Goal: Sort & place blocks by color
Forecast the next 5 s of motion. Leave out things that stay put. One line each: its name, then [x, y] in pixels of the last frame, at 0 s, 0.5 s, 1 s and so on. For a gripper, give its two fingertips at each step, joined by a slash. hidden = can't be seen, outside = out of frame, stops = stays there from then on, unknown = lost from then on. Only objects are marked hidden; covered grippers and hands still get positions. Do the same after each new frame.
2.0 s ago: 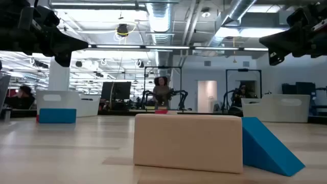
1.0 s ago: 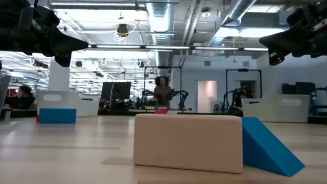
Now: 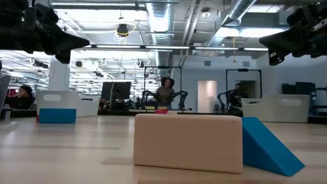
robot's left gripper: [89, 43]/[89, 43] [90, 49]/[90, 49] [89, 48]/[89, 48] [91, 51]/[91, 51] [90, 53]/[90, 53] [90, 49]/[90, 49] [89, 55]/[89, 55] [88, 51]/[88, 51] [93, 52]/[93, 52] [93, 57]/[93, 57] [92, 62]/[93, 61]
robot's right gripper: [261, 40]/[259, 42] [253, 27]/[253, 29] [251, 47]/[252, 48] [245, 64]/[246, 65] [238, 60]/[240, 62] [229, 64]/[232, 71] [215, 58]/[221, 61] [204, 70]/[210, 73] [176, 77]/[182, 83] [160, 89]/[169, 90] [156, 106]/[165, 107]

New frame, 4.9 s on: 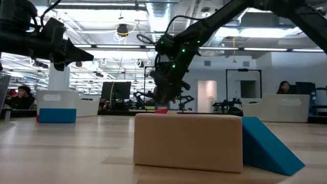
red wedge block: [161, 112] [161, 112] [161, 112] [168, 110] [174, 108] [176, 108] [176, 108] [176, 108] [153, 91] [94, 61] [89, 76]
robot's left gripper: [92, 60]/[93, 59] [92, 63]/[93, 62] [92, 63]/[93, 62] [92, 63]/[93, 62] [93, 63]/[93, 62] [93, 63]/[93, 62] [93, 63]/[93, 62] [93, 63]/[93, 62] [92, 63]/[92, 62] [84, 51]/[84, 51] [83, 50]/[83, 50]
robot's right gripper: [155, 103]/[164, 105] [160, 113]/[168, 115] [160, 111]/[165, 112] [170, 111]/[172, 112] [180, 102]/[181, 102] [172, 97]/[172, 94] [172, 104]/[170, 103] [176, 107]/[176, 106] [152, 84]/[152, 84] [99, 58]/[99, 58] [96, 73]/[96, 73]

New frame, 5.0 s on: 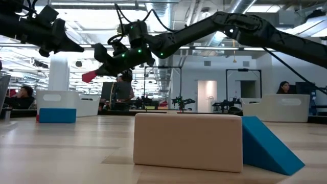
red wedge block: [89, 76] [81, 86] [79, 87] hidden hidden hidden hidden hidden hidden hidden hidden
robot's left gripper: [83, 50]/[83, 50] [83, 48]/[83, 48] [84, 49]/[84, 49] [84, 50]/[84, 50] [83, 61]/[83, 61] [86, 65]/[86, 65] [89, 60]/[89, 60] [93, 50]/[93, 50] [98, 45]/[98, 45] [108, 52]/[108, 52] [129, 48]/[129, 48]
robot's right gripper: [96, 73]/[96, 73] [87, 82]/[87, 82] [86, 82]/[86, 82] [83, 75]/[87, 79] [90, 56]/[95, 61] [113, 63]/[116, 66] [152, 57]/[154, 61] [155, 59]/[155, 65] [159, 68]/[160, 72] [178, 71]/[178, 76] [197, 74]/[194, 78]

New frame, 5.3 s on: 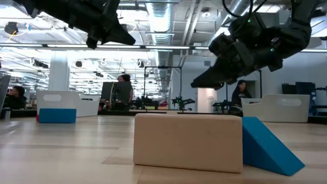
blue rectangular block: [57, 116] [57, 116] [57, 116] [57, 116] [57, 116] [55, 116] [47, 116] [43, 117] stops
robot's left gripper: [133, 43]/[135, 42] [129, 55]/[131, 54] [118, 58]/[121, 58] [90, 68]/[93, 69] [79, 79]/[82, 80] stops
robot's right gripper: [193, 83]/[190, 87] [204, 92]/[202, 93] [146, 69]/[148, 74] [91, 88]/[97, 92] [68, 104]/[77, 106] [65, 116]/[73, 116] [60, 113]/[71, 113] [58, 110]/[71, 110] [57, 117]/[70, 116] [59, 115]/[69, 115] [65, 117]/[73, 117]

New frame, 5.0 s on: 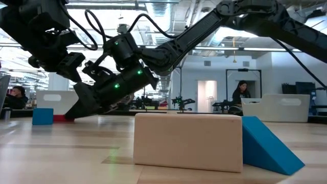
flat red block: [57, 118] [48, 118] [40, 118] [36, 119] [36, 119] [36, 119] [36, 119] [41, 119] [47, 119] stops
robot's left gripper: [77, 80]/[81, 81] [77, 80]/[81, 81] [77, 80]/[81, 80] [74, 84]/[77, 85] [52, 103]/[54, 103] [41, 110]/[42, 110] [49, 108]/[49, 108] [37, 119]/[37, 119] [61, 112]/[61, 112] stops
robot's right gripper: [65, 117]/[73, 117] [66, 117]/[73, 117] [63, 122]/[69, 121] [72, 118]/[73, 118] [71, 111]/[74, 112] [73, 110]/[75, 111] [72, 110]/[75, 111] [71, 107]/[74, 108] [69, 99]/[71, 100] [53, 107]/[62, 103] [60, 113]/[68, 112]

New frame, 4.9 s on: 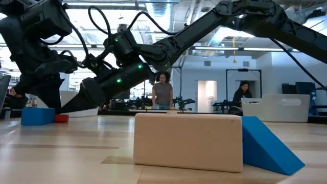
flat red block: [48, 119] [49, 119] [49, 119] [49, 119] [49, 119] [52, 119] [60, 117] [86, 98] [80, 91] [74, 84] [75, 84]
robot's left gripper: [60, 113]/[60, 113] [70, 100]/[70, 100] [34, 104]/[34, 104] [25, 115]/[25, 115] [33, 114]/[33, 114] [43, 112]/[43, 112] [57, 97]/[57, 97] [73, 76]/[76, 76] [74, 84]/[75, 85] [75, 88]/[76, 89] [77, 88]/[77, 88]
robot's right gripper: [60, 110]/[69, 109] [56, 112]/[66, 112] [60, 117]/[70, 116] [61, 117]/[70, 117] [62, 120]/[71, 118] [69, 121]/[74, 120] [78, 118]/[82, 118] [94, 97]/[96, 100] [86, 102]/[88, 102] [86, 84]/[88, 85] [86, 84]/[88, 85]

